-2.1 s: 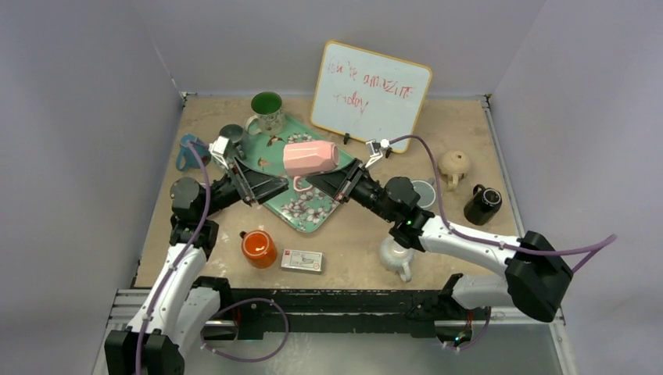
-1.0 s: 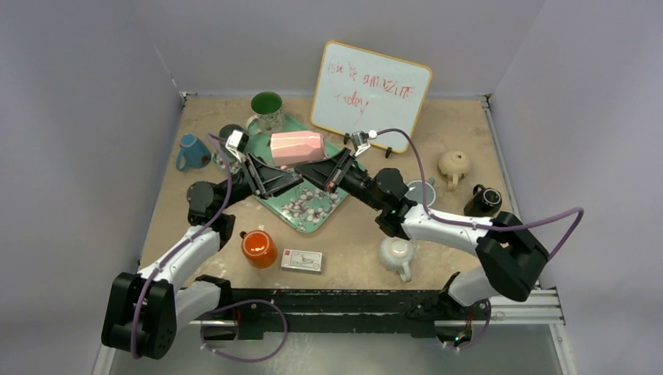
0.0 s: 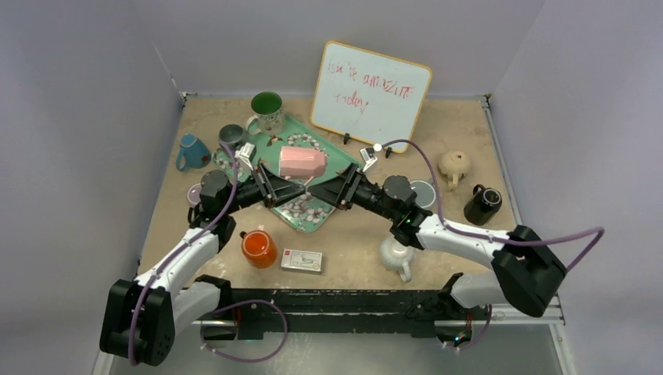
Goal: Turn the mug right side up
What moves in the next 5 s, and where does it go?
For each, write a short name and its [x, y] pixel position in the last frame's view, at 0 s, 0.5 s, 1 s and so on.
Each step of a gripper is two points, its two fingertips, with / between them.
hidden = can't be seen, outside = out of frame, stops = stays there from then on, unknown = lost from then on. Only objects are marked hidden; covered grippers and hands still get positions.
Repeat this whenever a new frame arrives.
pink mug: [302, 163] [288, 159] [275, 177] [276, 172] [276, 170] [276, 174] [283, 178] [304, 179] [315, 180] stops
robot's left gripper: [304, 189]/[304, 187] [293, 188]/[296, 186] [269, 175]/[273, 174] [266, 163]/[270, 162] [281, 150]/[284, 151] [286, 162]/[290, 162] [291, 169]/[294, 169] [309, 168]/[311, 169] [317, 172]/[319, 174] stops
robot's right gripper: [308, 188]/[312, 191] [321, 193]/[334, 196] [328, 198]/[343, 200] [335, 199]/[351, 200] [335, 199]/[352, 200] [335, 201]/[353, 202] [331, 190]/[353, 191] [329, 144]/[347, 149] [334, 157]/[349, 173] [330, 162]/[340, 174] [326, 164]/[332, 172]

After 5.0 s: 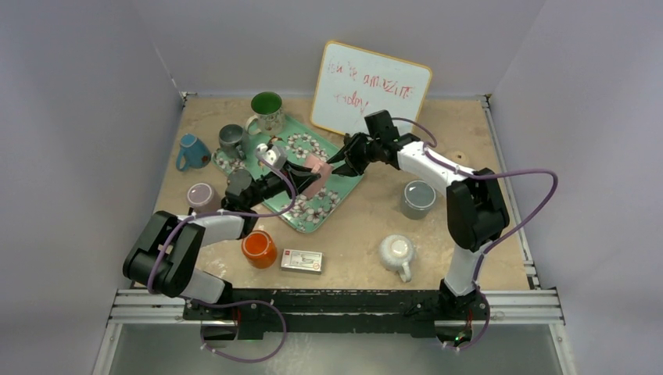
pink mug: [316, 176] [315, 178] [313, 181] [312, 161] [309, 143] [298, 138] [291, 132] [284, 128] stops
robot's left gripper: [319, 171]/[320, 174] [321, 173]/[323, 176] [314, 165]/[314, 166] [289, 153]/[305, 155] [254, 164]/[284, 171] [234, 176]/[268, 185] [238, 180]/[271, 190] [236, 179]/[268, 188] [240, 180]/[271, 189] stops
robot's right gripper: [327, 164]/[332, 172] [325, 170]/[327, 172] [328, 178]/[329, 179] [341, 167]/[341, 167] [321, 138]/[322, 138] [310, 134]/[310, 134] [305, 127]/[306, 127] [298, 117]/[306, 119] [319, 132]/[333, 134] [365, 182]/[382, 183] [386, 228]/[403, 228]

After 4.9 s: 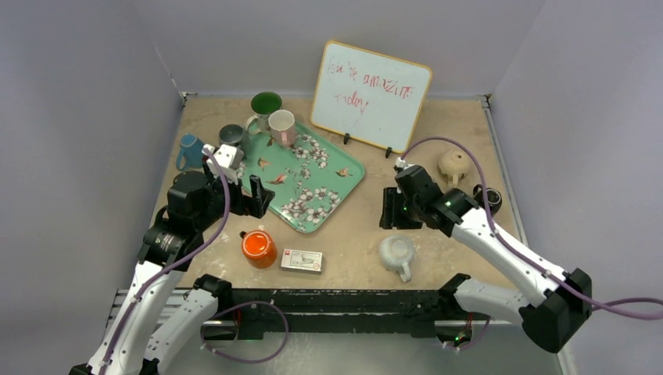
white speckled mug: [397, 255] [397, 255] [396, 252] [394, 247] [390, 240] [384, 234] [377, 228] [365, 217] [351, 201] [339, 187] [336, 185]
robot's left gripper: [244, 182]/[274, 192] [245, 182]/[274, 192] [245, 182]/[274, 193] [245, 183]/[274, 193] [246, 183]/[274, 193] [246, 183]/[275, 193] [253, 187]/[279, 195] [266, 190]/[288, 195] [287, 200]/[301, 199] [299, 201]/[305, 197] [294, 205]/[303, 201]
robot's right gripper: [381, 223]/[397, 222] [402, 254]/[419, 255] [401, 267]/[416, 268] [392, 268]/[403, 268] [388, 258]/[394, 259] [387, 252]/[393, 253] [375, 242]/[380, 242] [363, 235]/[366, 236] [344, 214]/[346, 216] [327, 187]/[328, 188] [324, 197]/[326, 197]

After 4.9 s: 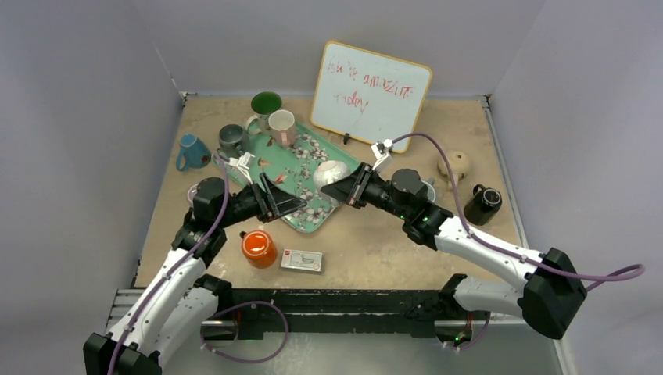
white speckled mug: [333, 178] [346, 209] [354, 227] [362, 233] [366, 236] hidden hidden hidden hidden hidden [369, 228]
robot's left gripper: [297, 206]/[305, 201] [285, 203]/[298, 201] [284, 205]/[297, 203] [283, 205]/[297, 203] [282, 205]/[297, 203] [267, 195]/[286, 196] [254, 199]/[277, 202] stops
robot's right gripper: [322, 188]/[323, 189] [345, 237]/[347, 237] [344, 239]/[346, 239] [354, 246]/[359, 246] [367, 247]/[375, 250] [374, 245]/[386, 248] [361, 258]/[375, 257] [364, 255]/[378, 254] [367, 254]/[374, 254] [366, 252]/[371, 251] [367, 245]/[372, 246]

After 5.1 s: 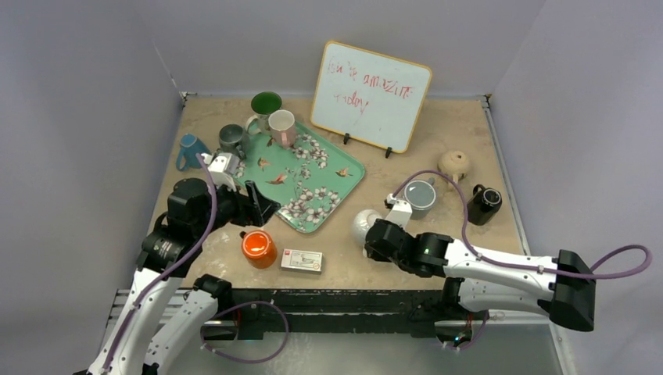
white speckled mug: [369, 228] [355, 211] [337, 198] [318, 185] [301, 173] [298, 171] [297, 171] [297, 170] [297, 169] [296, 173] [289, 179]
robot's left gripper: [258, 200]/[279, 204] [287, 206]/[298, 207] [304, 208]/[305, 208] [307, 204]/[304, 204] [305, 202]/[302, 203] [305, 203]/[303, 203] [304, 202]/[302, 202] [303, 197]/[302, 197] [300, 191]/[300, 190] [300, 191]/[301, 189] [288, 186]/[291, 186]
robot's right gripper: [367, 244]/[372, 245] [353, 228]/[357, 229] [331, 210]/[334, 211] [316, 204]/[318, 204] [301, 198]/[303, 198] [299, 197]/[301, 197] [299, 196]/[300, 196] [304, 193]/[306, 193] [310, 180]/[315, 182] [305, 176]/[311, 180] [308, 172]/[321, 177]

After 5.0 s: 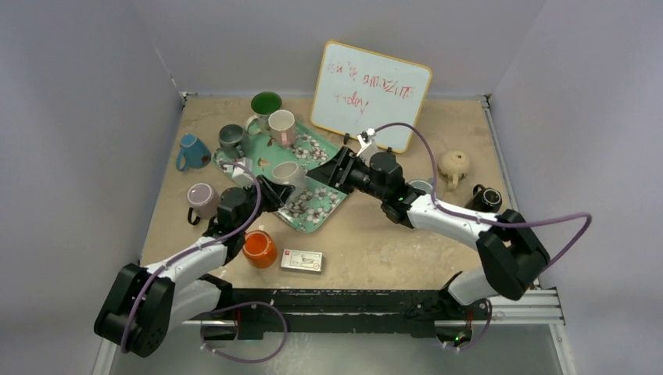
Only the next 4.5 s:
white speckled mug: [290, 179] [280, 180] [260, 169] [266, 169] [273, 171] [270, 185] [270, 184] hidden hidden hidden
robot's left gripper: [290, 187]/[293, 186] [288, 183]/[291, 183] [270, 169]/[273, 168] [286, 171]/[288, 171] [284, 174]/[288, 173] [269, 181]/[276, 178] [269, 172]/[278, 169] [272, 200]/[289, 197] [270, 194]/[283, 192] [271, 184]/[285, 181]
robot's right gripper: [308, 173]/[320, 178] [315, 175]/[330, 179] [320, 181]/[336, 184] [323, 185]/[339, 187] [324, 186]/[340, 189] [324, 187]/[341, 190] [326, 188]/[342, 191] [327, 195]/[343, 198] [332, 196]/[347, 200] [334, 198]/[350, 201]

